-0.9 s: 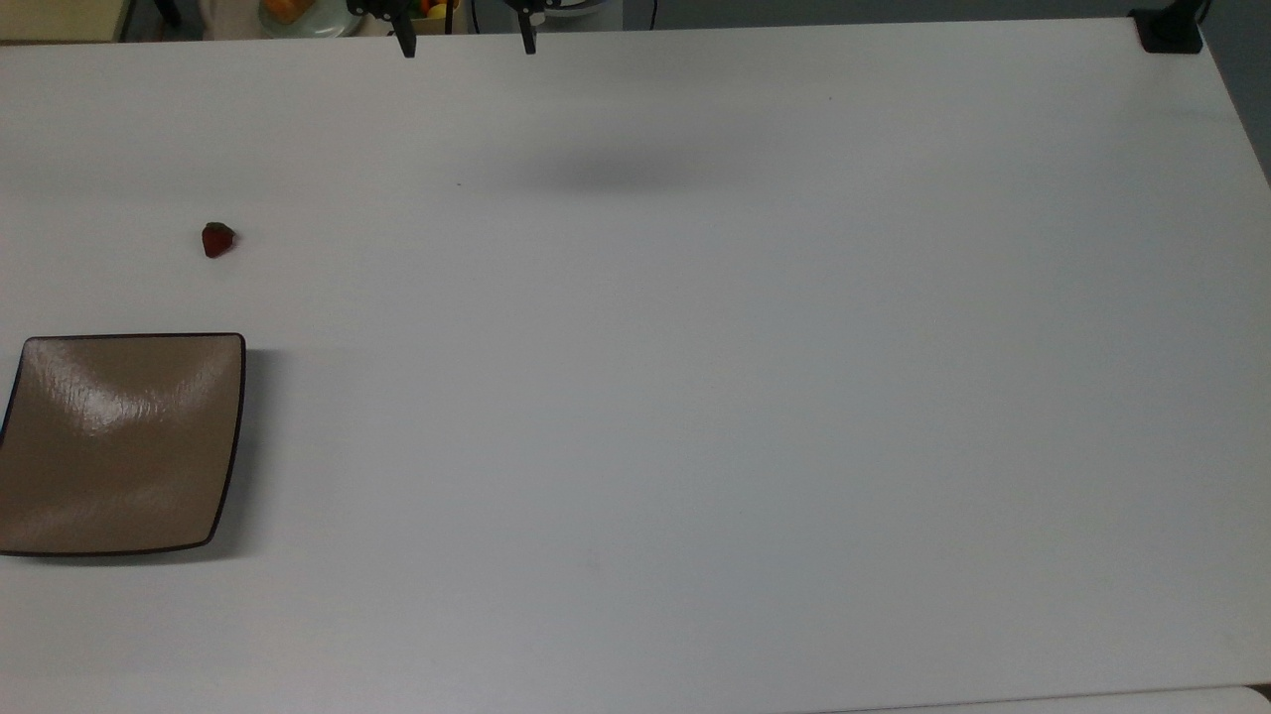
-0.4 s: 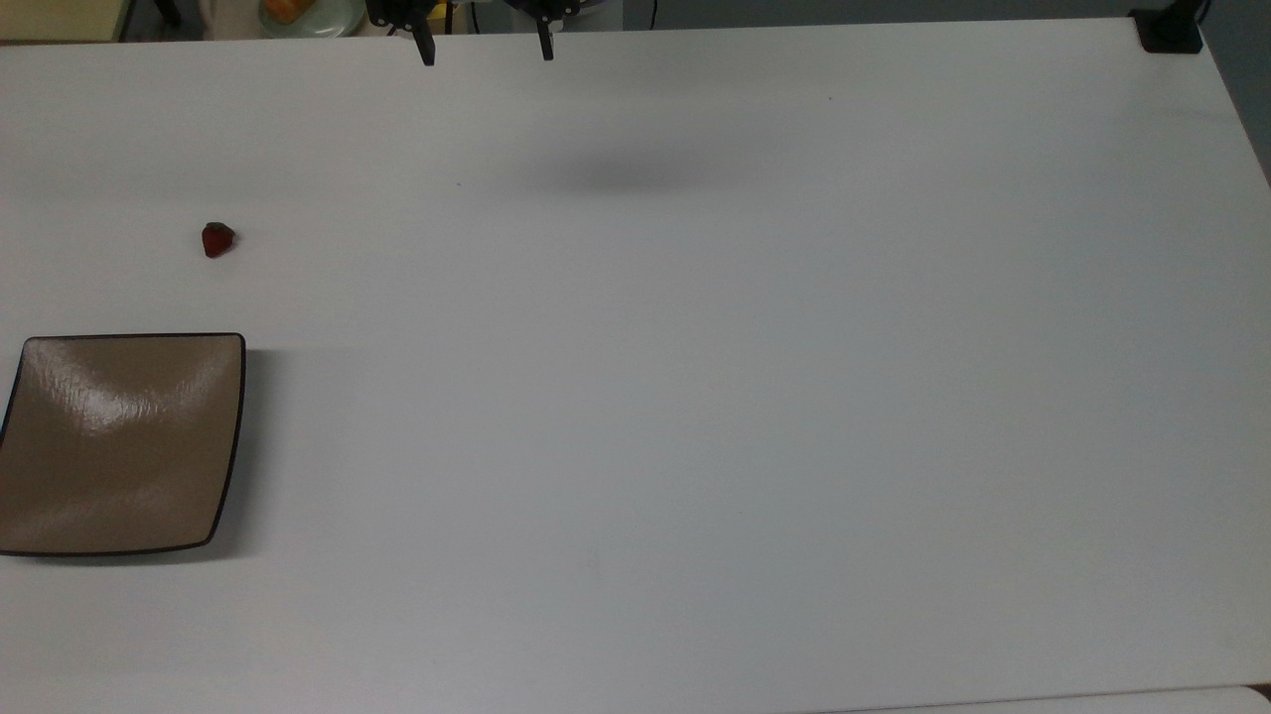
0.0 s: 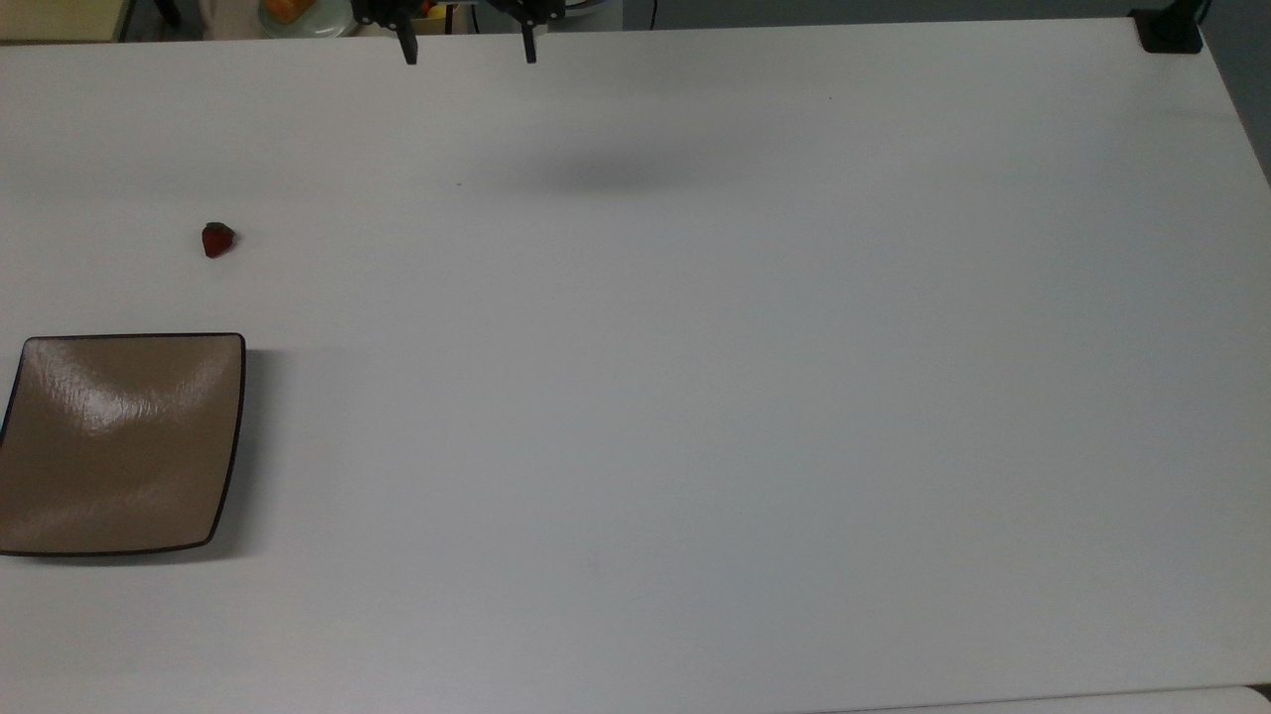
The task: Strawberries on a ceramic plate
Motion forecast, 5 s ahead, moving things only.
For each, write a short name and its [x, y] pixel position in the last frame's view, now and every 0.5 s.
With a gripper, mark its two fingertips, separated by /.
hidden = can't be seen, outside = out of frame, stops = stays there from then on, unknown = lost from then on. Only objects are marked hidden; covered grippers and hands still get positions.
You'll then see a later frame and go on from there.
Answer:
red strawberry: [216, 240] [216, 240] [216, 240] [216, 240] [216, 240] [216, 240] [216, 240] [173, 246] [114, 258] [70, 340] [92, 400]
gripper: [416, 58]/[524, 57] [265, 48]/[374, 44] [119, 121]/[218, 131] [134, 186]/[225, 187] [164, 222]/[248, 221] [176, 233]/[253, 231] [207, 240]/[235, 239] [168, 244]/[200, 244] [107, 259]/[141, 262] [59, 344]/[93, 351] [87, 407]/[119, 415]

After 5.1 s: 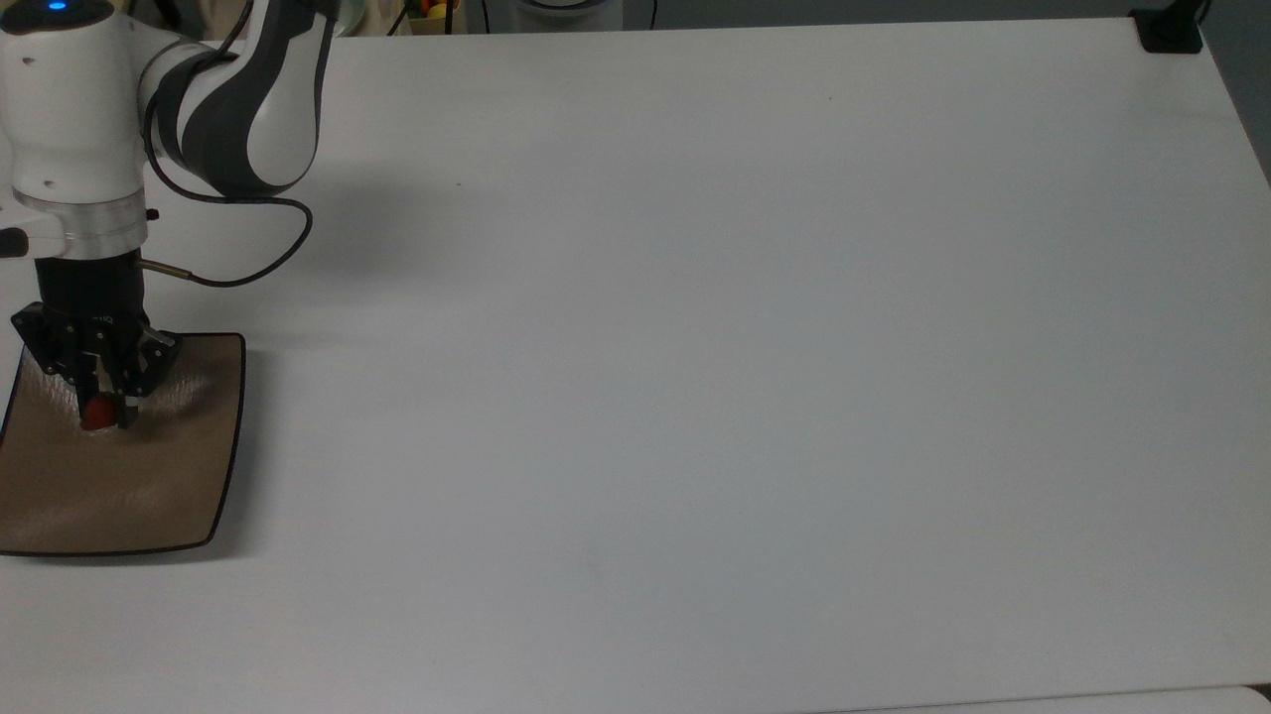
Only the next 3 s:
red strawberry: [99, 411] [125, 468] stops
gripper: [92, 413]/[125, 421] [62, 399]/[150, 420] [60, 351]/[155, 369] [106, 167]/[204, 170] [251, 32]/[359, 22] [416, 31]/[533, 16] [449, 18]/[563, 1]

